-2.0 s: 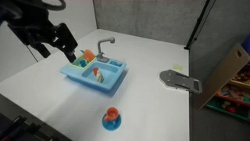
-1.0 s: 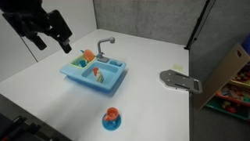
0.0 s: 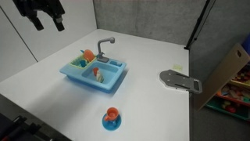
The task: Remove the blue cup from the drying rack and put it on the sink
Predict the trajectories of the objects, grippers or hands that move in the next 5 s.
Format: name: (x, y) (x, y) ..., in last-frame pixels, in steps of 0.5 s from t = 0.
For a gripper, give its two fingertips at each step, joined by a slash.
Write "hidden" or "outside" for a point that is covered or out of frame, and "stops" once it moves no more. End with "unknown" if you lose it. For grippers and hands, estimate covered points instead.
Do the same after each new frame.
gripper: (61, 31)/(42, 31) (67, 30)/(49, 29) (72, 33)/(56, 31) (75, 39)/(62, 36) (76, 39)/(62, 37) (75, 43)/(61, 41) (77, 47)/(64, 45) (81, 51)/(69, 49) (85, 58)/(73, 56) (88, 59)/(76, 58) (88, 56)/(76, 57)

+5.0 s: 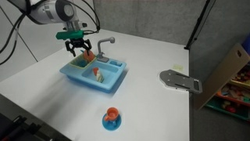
gripper: (88, 56)/(76, 57) (88, 58)/(75, 59) (90, 58)/(77, 60) (88, 58)/(76, 61) (88, 59)/(75, 62) (86, 61)/(77, 63) (86, 61)/(77, 63) (85, 62)/(80, 63) (85, 61)/(80, 62) (86, 57)/(80, 58) (83, 58)/(78, 58)

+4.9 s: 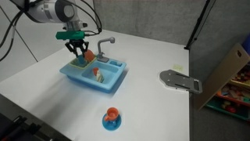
blue cup: (81, 59) (79, 60) (77, 60) (76, 61) (72, 63) (71, 64) (71, 65) (71, 66) stops
gripper: (84, 57)/(78, 58) (82, 58)/(77, 58) (81, 59)/(76, 58) (80, 60)/(74, 59) (75, 62)/(70, 61) (74, 63)/(68, 62) (74, 63)/(68, 63) (74, 65)/(69, 64) (76, 65)/(68, 64) (77, 61)/(65, 60) (77, 56)/(64, 54)

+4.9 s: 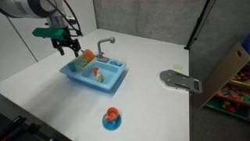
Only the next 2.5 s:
gripper: (77, 57)/(64, 55) (78, 54)/(64, 52) (77, 53)/(63, 51) (73, 52)/(58, 49) (60, 44)/(44, 40) (46, 28)/(28, 25)

